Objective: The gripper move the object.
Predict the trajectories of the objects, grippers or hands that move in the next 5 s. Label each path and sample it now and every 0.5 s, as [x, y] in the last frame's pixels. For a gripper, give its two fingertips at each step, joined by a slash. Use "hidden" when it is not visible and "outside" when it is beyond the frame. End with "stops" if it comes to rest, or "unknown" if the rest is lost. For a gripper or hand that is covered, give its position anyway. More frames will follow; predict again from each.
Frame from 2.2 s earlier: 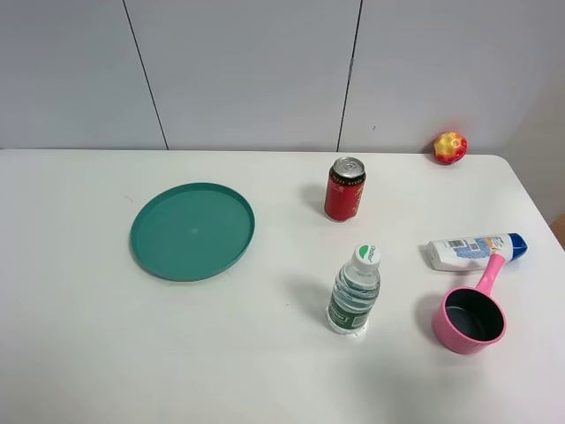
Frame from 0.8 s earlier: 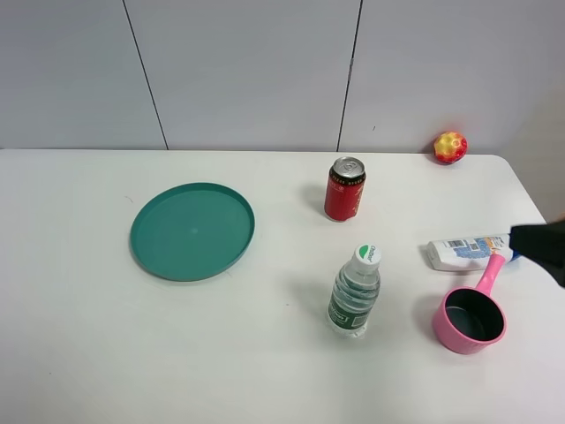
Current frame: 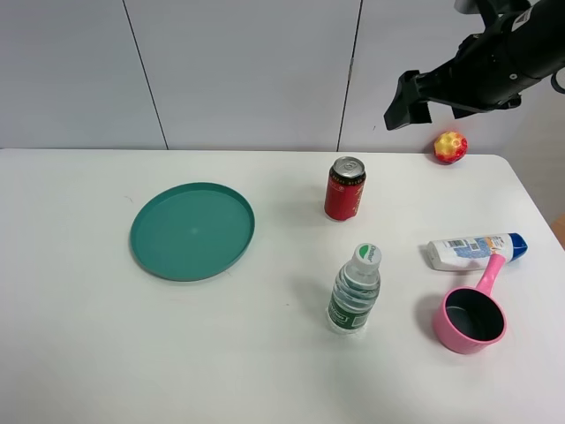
red drink can: [345, 189] [345, 189] [345, 189] [345, 189] [345, 189] [345, 188] [344, 187] [345, 179] [347, 172] [348, 170] [322, 153]
black robot gripper: [388, 127]/[387, 115] [385, 189]/[384, 177] [371, 220]/[366, 207] [357, 234]/[349, 219] [351, 232]/[344, 214] [349, 227]/[344, 208] [347, 226]/[343, 207] [342, 211]/[339, 192] [332, 197]/[339, 179] [327, 189]/[340, 172] [301, 173]/[314, 154]

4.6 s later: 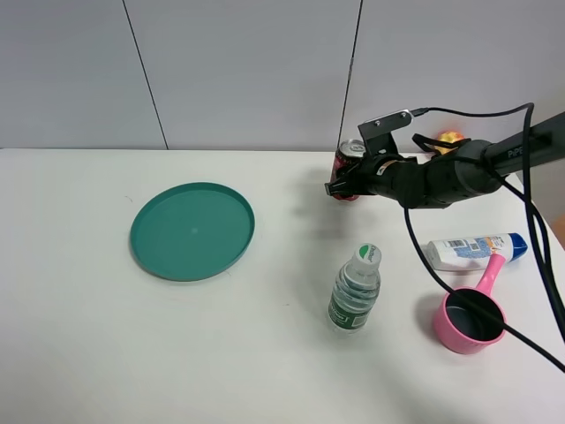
red drink can: [348, 170] [312, 146] [253, 149] [192, 170] [177, 198] [173, 200] [169, 208] stops
black robot gripper: [327, 189]/[340, 172] [291, 167]/[304, 147] [231, 171]/[243, 149] [168, 194]/[181, 169] [153, 224]/[166, 199] [150, 227]/[163, 201] [149, 233]/[162, 209] [149, 241]/[150, 220] [127, 207]/[126, 185] outside outside

